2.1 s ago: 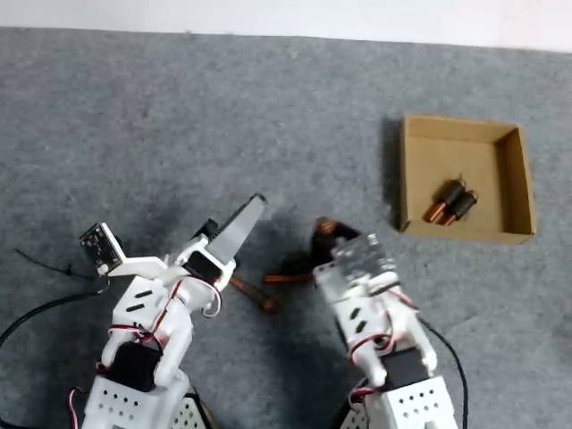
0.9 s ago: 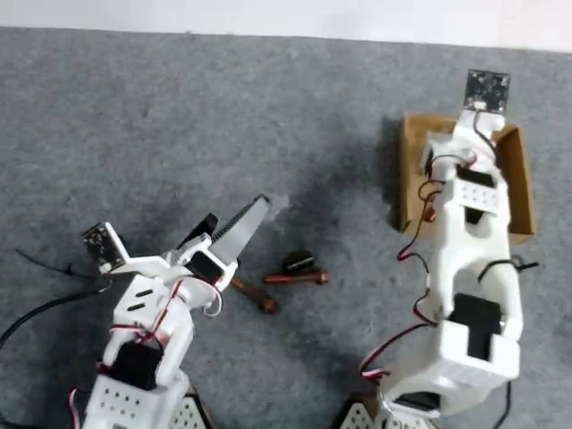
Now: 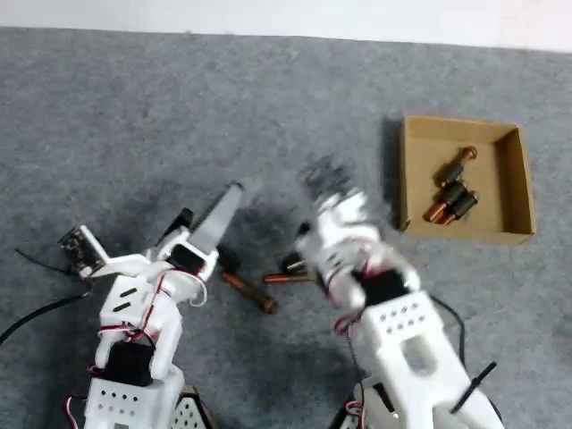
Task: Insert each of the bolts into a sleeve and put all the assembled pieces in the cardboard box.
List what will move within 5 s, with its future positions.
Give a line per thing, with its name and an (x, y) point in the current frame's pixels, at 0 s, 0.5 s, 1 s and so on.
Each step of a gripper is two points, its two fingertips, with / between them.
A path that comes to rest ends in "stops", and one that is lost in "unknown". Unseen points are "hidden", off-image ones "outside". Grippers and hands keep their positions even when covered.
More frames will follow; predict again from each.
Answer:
black sleeve: (299, 262) hidden hidden hidden hidden hidden hidden hidden hidden hidden (309, 247)
left gripper: (188, 210)/(238, 184) (173, 211)/(221, 179) (175, 211)/(222, 179) (175, 211)/(223, 180) (175, 211)/(223, 180) (175, 211)/(223, 180) (175, 211)/(223, 180) (175, 211)/(223, 180) (175, 211)/(223, 180) (176, 211)/(223, 180) (205, 233)/(253, 211)
right gripper: (302, 229)/(329, 217) (284, 279)/(302, 259) (281, 279)/(299, 257) (282, 277)/(299, 254) (285, 275)/(302, 253) (288, 273)/(305, 251) (289, 271)/(304, 252) (291, 268)/(303, 253) (294, 264)/(307, 250) (299, 255)/(315, 244) (303, 251)/(319, 241)

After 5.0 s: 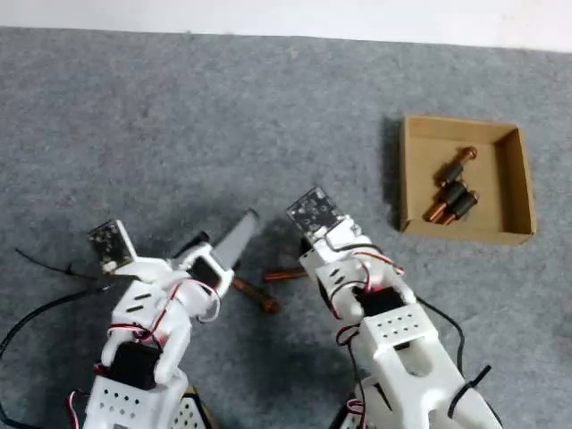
black sleeve: (309, 247) (357, 214) (362, 213) (368, 209) (375, 205) (381, 201) hidden hidden hidden (381, 200) (365, 207)
left gripper: (205, 233)/(253, 211) (214, 265)/(279, 261) (146, 244)/(185, 259) (170, 244)/(198, 265) (218, 250)/(238, 273) (266, 255)/(278, 281) (279, 258)/(287, 278) (284, 260)/(288, 273) (286, 248)/(290, 257) (273, 213)/(281, 222) (248, 179)/(259, 185)
right gripper: (303, 251)/(319, 241) (349, 220)/(367, 214) (353, 220)/(372, 214) (359, 217)/(378, 212) (365, 213)/(384, 209) (371, 210)/(391, 206) (373, 210)/(392, 206) (373, 210)/(392, 206) (370, 209)/(390, 206) (370, 207)/(391, 205) (354, 214)/(374, 211)

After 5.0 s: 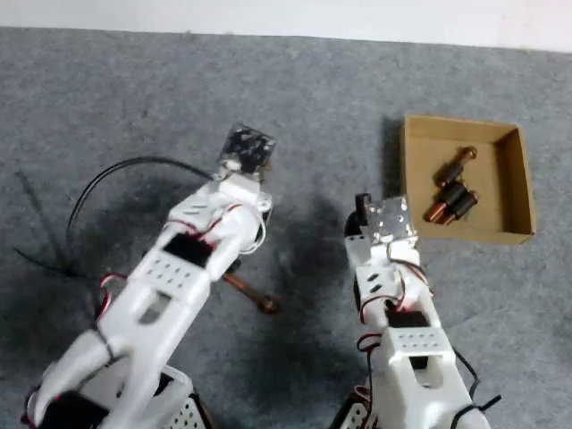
copper bolt: hidden hidden hidden (258, 197) (260, 197) (251, 198) (255, 209) (264, 224) (288, 231) (334, 205) (386, 170)
black sleeve: (365, 207) (339, 215) (314, 222) (294, 228) (294, 227) (287, 229) (282, 234) (281, 240) (291, 236) (335, 206) (386, 170)
left gripper: (248, 179)/(259, 185) (245, 181)/(257, 183) (243, 184)/(255, 182) (244, 187)/(256, 182) (246, 189)/(258, 184) (237, 190)/(249, 185) (242, 201)/(254, 196) (253, 215)/(265, 211) (239, 230)/(292, 221) (222, 227)/(277, 210) (205, 218)/(252, 194)
right gripper: (354, 214)/(374, 211) (330, 222)/(349, 215) (305, 229)/(323, 219) (286, 235)/(303, 222) (286, 234)/(303, 220) (279, 236)/(297, 222) (273, 241)/(292, 226) (271, 246)/(291, 230) (282, 248)/(308, 230) (325, 218)/(351, 206) (376, 182)/(400, 176)

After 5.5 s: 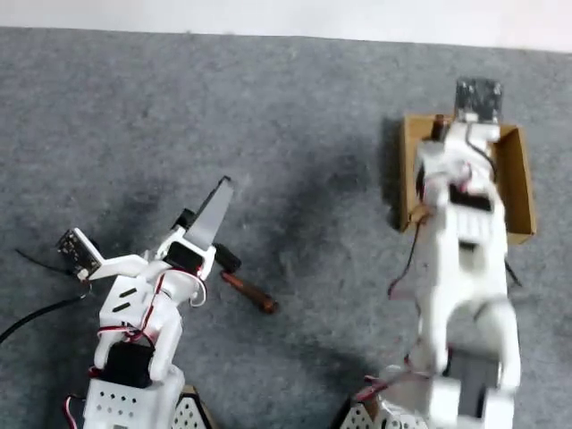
copper bolt: (437, 136) (434, 153) (431, 171) (429, 181) stops
black sleeve: (437, 133) (435, 148) (433, 163) (432, 173) stops
black sleeve: (224, 257) (224, 257) (224, 257) (224, 257) hidden hidden hidden hidden (305, 222) (315, 221) (330, 214)
left gripper: (188, 210)/(227, 178) (168, 210)/(204, 173) (149, 210)/(181, 168) (129, 212)/(157, 165) (109, 216)/(133, 165) (89, 220)/(109, 165) (90, 220)/(110, 165) (130, 233)/(163, 192) (193, 260)/(246, 250) (206, 263)/(245, 285) (219, 265)/(228, 307)
right gripper: (427, 146)/(448, 146) (386, 166)/(410, 162) (345, 186)/(373, 179) (303, 209)/(331, 199) (259, 236)/(282, 224) (215, 263)/(232, 249) (221, 244)/(237, 232) (257, 226)/(274, 215) (297, 229)/(315, 221) (307, 228)/(325, 220) (321, 220)/(340, 214)

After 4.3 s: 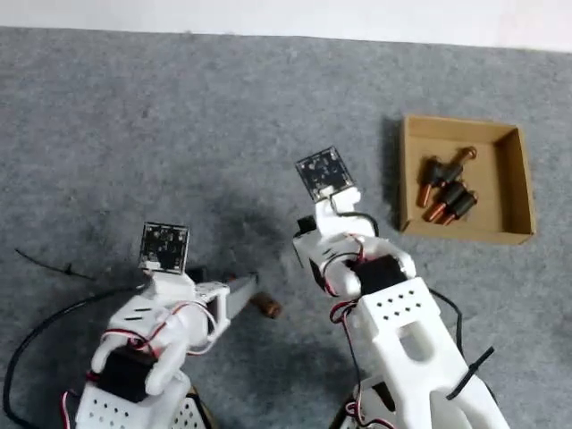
black sleeve: (307, 226) (326, 214) (335, 212) (343, 211) (349, 210) (356, 209) (361, 206) (361, 206) (361, 206) (362, 207) (367, 210)
left gripper: (202, 268)/(256, 275) (213, 256)/(228, 299) (229, 278)/(228, 318) (239, 286)/(230, 324) (240, 280)/(232, 317) (247, 282)/(237, 316) (253, 282)/(243, 312) (253, 276)/(244, 306) (255, 282)/(247, 308) (254, 287)/(247, 304) (253, 288)/(250, 302)
right gripper: (299, 232)/(317, 224) (317, 221)/(336, 214) (326, 219)/(345, 213) (333, 217)/(353, 211) (339, 216)/(359, 211) (345, 215)/(365, 210) (350, 212)/(371, 208) (350, 212)/(371, 208) (350, 212)/(371, 208) (351, 212)/(372, 209) (356, 215)/(377, 211)

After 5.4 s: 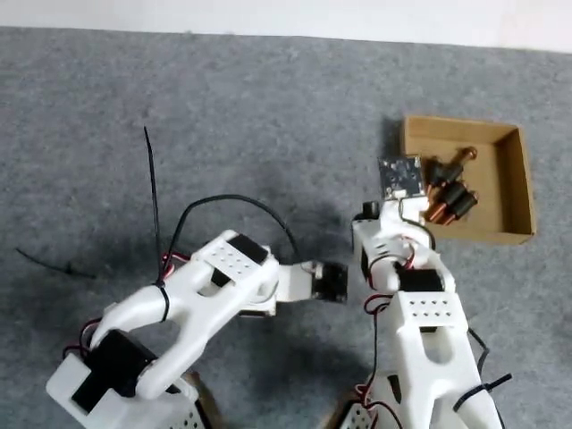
copper bolt: hidden hidden (235, 198) (248, 208) (248, 199) (248, 201) (253, 220) (250, 221) (247, 223) (274, 248) (280, 251)
black sleeve: (371, 212) (350, 214) (329, 217) (298, 233) (289, 243) (289, 246) (288, 248) (282, 253) (277, 257) (283, 258) (285, 257)
left gripper: (253, 289)/(252, 300) (242, 246)/(248, 254) (230, 203)/(245, 207) (237, 197)/(251, 195) (235, 186)/(247, 181) (234, 188)/(246, 182) (239, 206)/(251, 200) (237, 208)/(249, 202) (235, 210)/(247, 204) (258, 236)/(279, 232) (257, 238)/(288, 235)
right gripper: (360, 216)/(381, 214) (339, 217)/(360, 212) (319, 218)/(339, 210) (287, 236)/(306, 223) (278, 246)/(297, 232) (278, 250)/(298, 235) (277, 253)/(296, 237) (272, 257)/(290, 241) (267, 261)/(285, 245) (273, 267)/(296, 246) (276, 270)/(303, 246)

